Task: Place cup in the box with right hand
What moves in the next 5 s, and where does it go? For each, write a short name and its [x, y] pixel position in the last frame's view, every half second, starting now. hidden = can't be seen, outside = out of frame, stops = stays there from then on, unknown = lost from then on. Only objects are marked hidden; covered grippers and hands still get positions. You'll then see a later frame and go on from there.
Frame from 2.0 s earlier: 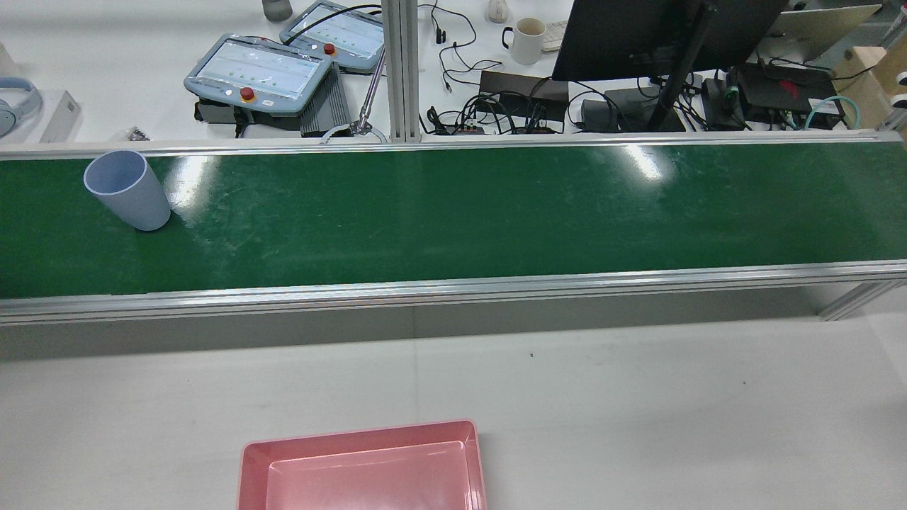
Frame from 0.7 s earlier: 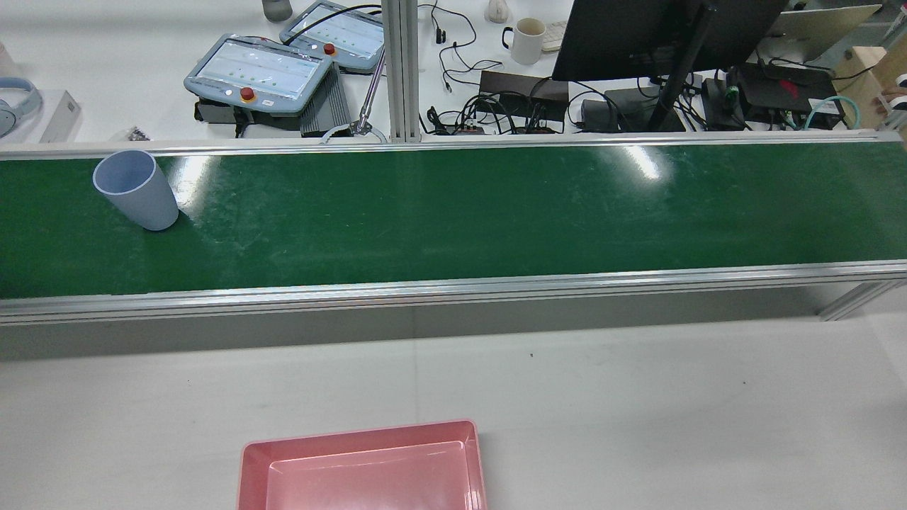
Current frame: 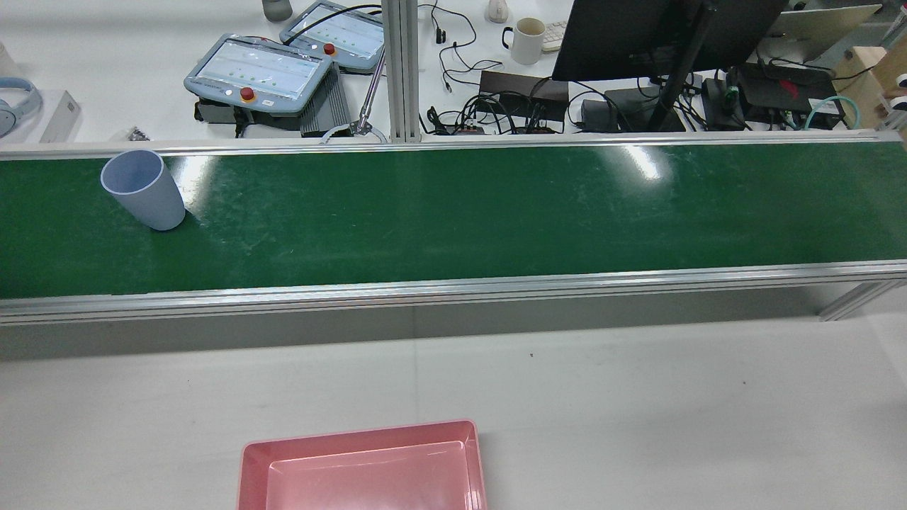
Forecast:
light blue plastic cup: [145, 190] [148, 189] [152, 188] [156, 188] [159, 188] [162, 188] [166, 188] [170, 188] [174, 188] [179, 188] [183, 188]

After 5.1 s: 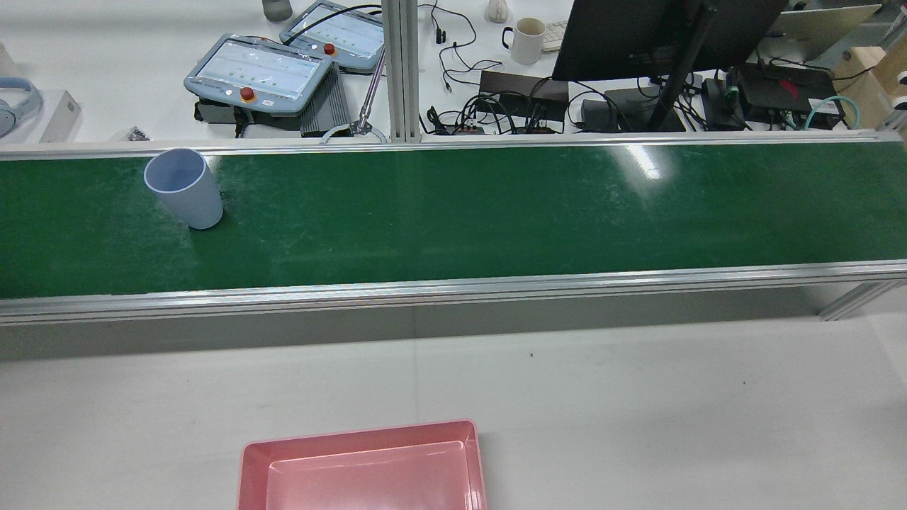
light blue plastic cup: [184, 188] [190, 187] [194, 187] [198, 187] [203, 187] [207, 187] [211, 187] [217, 187] [222, 187] [225, 187] [229, 187]

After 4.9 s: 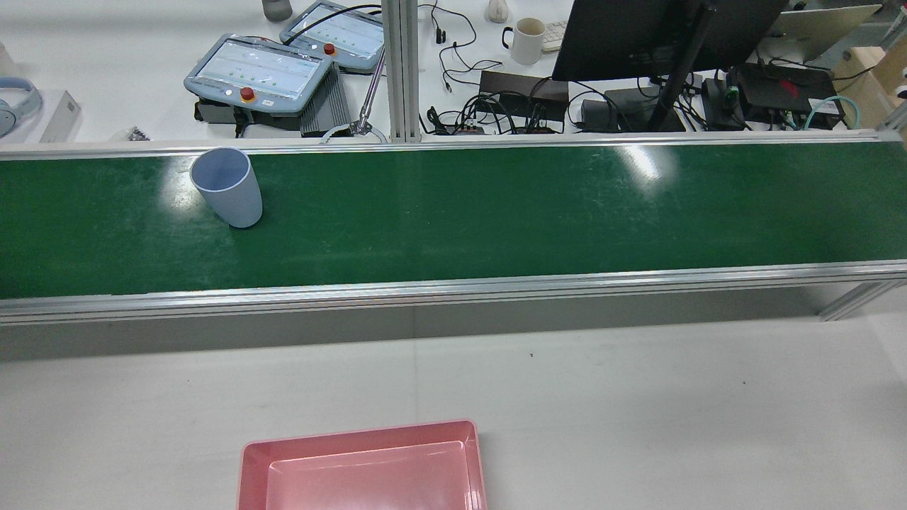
light blue plastic cup: [228, 187] [233, 187] [236, 186] [240, 186] [245, 186] [249, 186] [253, 186] [257, 186] [261, 186] stops

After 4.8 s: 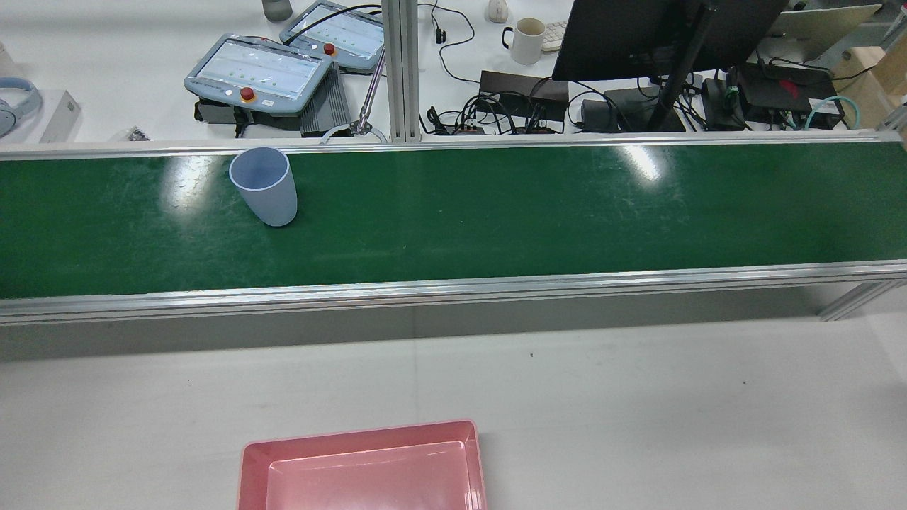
light blue plastic cup: [265, 186] [268, 186] [271, 186] [275, 186] [279, 186] [283, 185] [287, 185] [290, 184] [294, 184] [298, 184] [303, 184]

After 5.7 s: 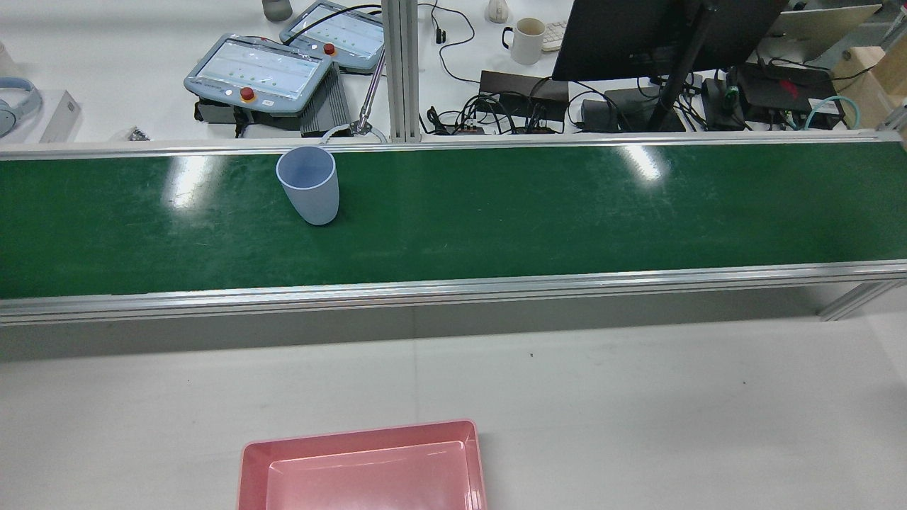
light blue plastic cup: [309, 184] [312, 184] [315, 184] [322, 184] [326, 183] [329, 183] [333, 183] [337, 183] [339, 183] stops

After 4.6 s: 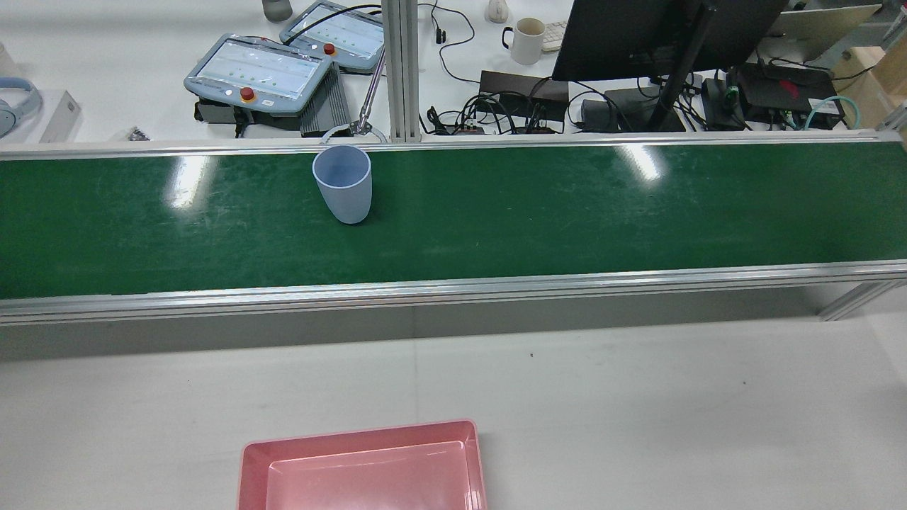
light blue plastic cup: [343, 183] [346, 183] [354, 183] [357, 183] [361, 183] [366, 183] [372, 183] [375, 183] [376, 183] [383, 182] [387, 181]

